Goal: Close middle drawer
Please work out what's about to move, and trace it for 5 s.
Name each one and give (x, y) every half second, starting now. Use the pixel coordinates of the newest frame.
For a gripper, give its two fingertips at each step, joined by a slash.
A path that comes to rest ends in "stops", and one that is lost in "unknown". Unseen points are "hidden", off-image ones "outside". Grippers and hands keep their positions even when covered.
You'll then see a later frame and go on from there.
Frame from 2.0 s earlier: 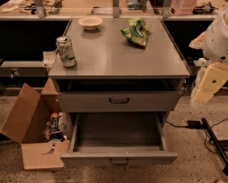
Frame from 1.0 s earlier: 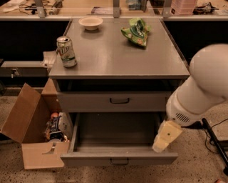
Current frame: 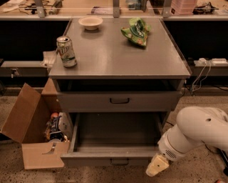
gray drawer with black handle: (119, 140) (119, 140) (119, 140) (119, 140) (119, 140) (119, 138) (119, 138) (119, 138) (119, 137) (119, 135) (119, 134)
robot gripper: (150, 175)/(147, 172) (150, 173)/(148, 170) (151, 171)/(149, 168) (149, 168)/(147, 165) (142, 165)/(141, 163) (140, 163)/(139, 160) (140, 162)/(140, 159) (143, 162)/(142, 159) (145, 162)/(144, 158) (145, 159)/(144, 156) (145, 157)/(144, 153)

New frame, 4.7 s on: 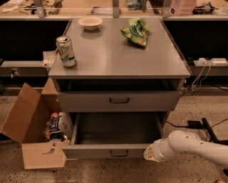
gray drawer with black handle: (119, 135) (119, 134) (118, 133) (118, 132) (118, 131) (118, 130) (118, 129) (118, 128) stops
robot gripper: (145, 158)/(144, 155) (144, 156)/(144, 153) (144, 154)/(143, 151) (143, 152)/(143, 149) (142, 150)/(142, 147) (141, 148)/(141, 145) (140, 147)/(140, 144) (138, 145)/(138, 142) (136, 143)/(135, 140) (137, 143)/(137, 140) (140, 143)/(139, 140)

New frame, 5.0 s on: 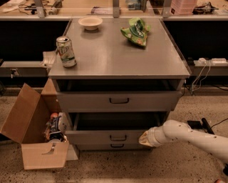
gray drawer with black handle: (118, 127) (118, 126) (118, 124) (118, 123) stops
robot gripper: (140, 143)/(139, 140) (141, 142)/(140, 138) (141, 139)/(140, 136) (140, 136)/(140, 133) (140, 134)/(140, 132) (140, 134)/(140, 131) stops

